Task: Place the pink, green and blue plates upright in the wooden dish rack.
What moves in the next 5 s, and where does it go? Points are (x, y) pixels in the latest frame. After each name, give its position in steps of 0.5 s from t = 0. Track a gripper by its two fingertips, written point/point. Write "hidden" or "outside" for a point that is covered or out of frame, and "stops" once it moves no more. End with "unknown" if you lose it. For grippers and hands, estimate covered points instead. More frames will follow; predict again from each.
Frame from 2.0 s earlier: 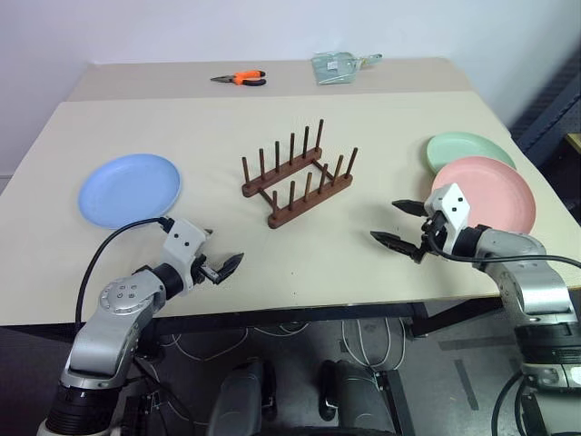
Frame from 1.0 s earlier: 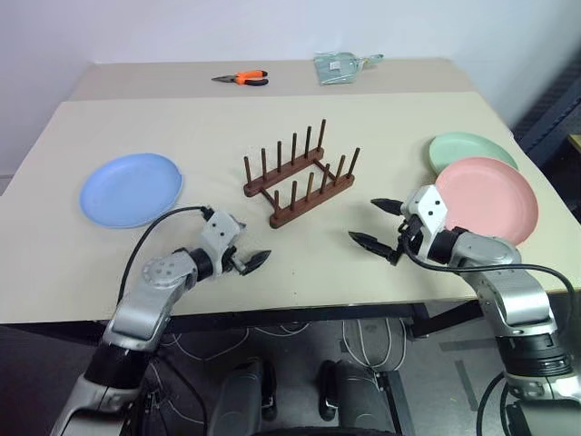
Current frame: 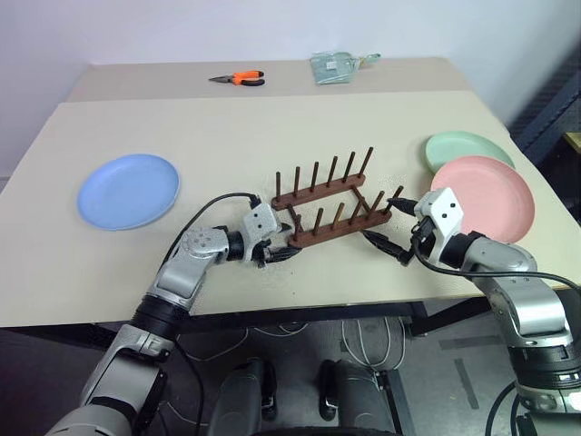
wooden dish rack: (334, 203) (332, 202) (321, 177) (324, 173) stops
pink plate: (482, 200) (482, 200) (482, 200) (482, 200) (478, 198) (470, 165) (404, 107) (386, 109) (380, 132) (379, 137) (379, 137)
green plate: (469, 161) (469, 161) (469, 161) (469, 161) (469, 161) (469, 161) (469, 161) (469, 161) (469, 161) (466, 158) (485, 151)
left gripper: (292, 226)/(302, 249) (290, 257)/(297, 269) (285, 215)/(296, 222) (267, 208)/(275, 213) (287, 224)/(295, 233) (290, 223)/(298, 231) (290, 222)/(297, 231) (287, 223)/(295, 232) stops
right gripper: (386, 200)/(360, 231) (379, 235)/(376, 240) (364, 203)/(361, 207) (430, 200)/(403, 224) (444, 214)/(434, 225) (448, 193)/(442, 198) (404, 105)/(402, 109) (393, 94)/(392, 98) (471, 108)/(451, 111) (455, 158)/(443, 165) (445, 171)/(440, 177)

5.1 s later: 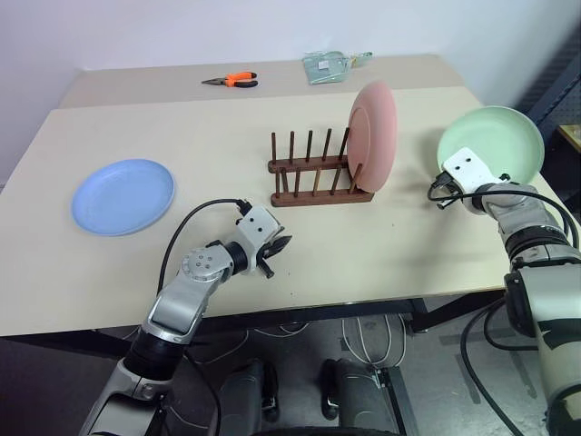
green plate: (490, 150) (500, 117) (360, 15) (334, 71) (336, 105) (338, 139) stops
blue plate: (128, 193) (128, 193) (128, 193) (128, 193) (128, 193) (128, 193) (141, 187) (190, 148) (216, 145) (231, 134) (257, 124)
left gripper: (285, 228)/(292, 236) (282, 230)/(290, 238) (271, 224)/(280, 233) (217, 217)/(224, 226) (149, 209)/(156, 220) (82, 202)/(87, 214) (101, 198)/(105, 206) (145, 160)/(148, 166) (168, 157)/(171, 164) (175, 169)/(184, 177) (190, 194)/(208, 204)
right gripper: (445, 172)/(440, 176) (468, 135)/(463, 140) (386, 0)/(381, 0) (352, 28)/(341, 47) (345, 56)/(325, 92) (339, 84)/(310, 138) (321, 118)/(297, 171) (263, 167)/(255, 220) (226, 188)/(226, 213) (235, 174)/(236, 180) (258, 136)/(258, 142)

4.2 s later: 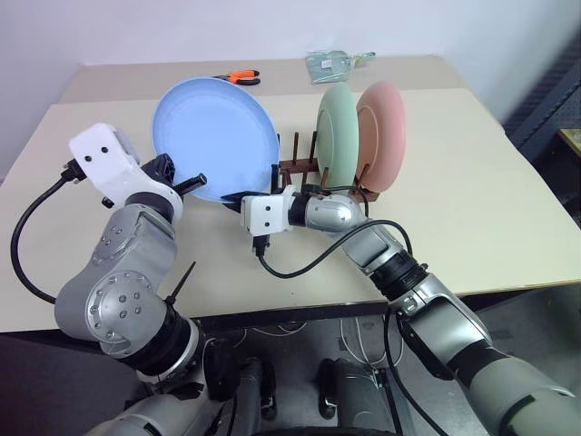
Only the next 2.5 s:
blue plate: (215, 140) (241, 130) (267, 120) (290, 127) (291, 142) (291, 142)
left gripper: (166, 154)/(170, 161) (181, 179)/(194, 188) (196, 204)/(218, 215) (209, 223)/(238, 236) (215, 225)/(244, 237) (203, 230)/(231, 244)
right gripper: (221, 197)/(222, 203) (244, 159)/(245, 165) (267, 121)/(267, 126) (282, 94)/(281, 98) (358, 122)/(343, 146) (401, 183)/(385, 205)

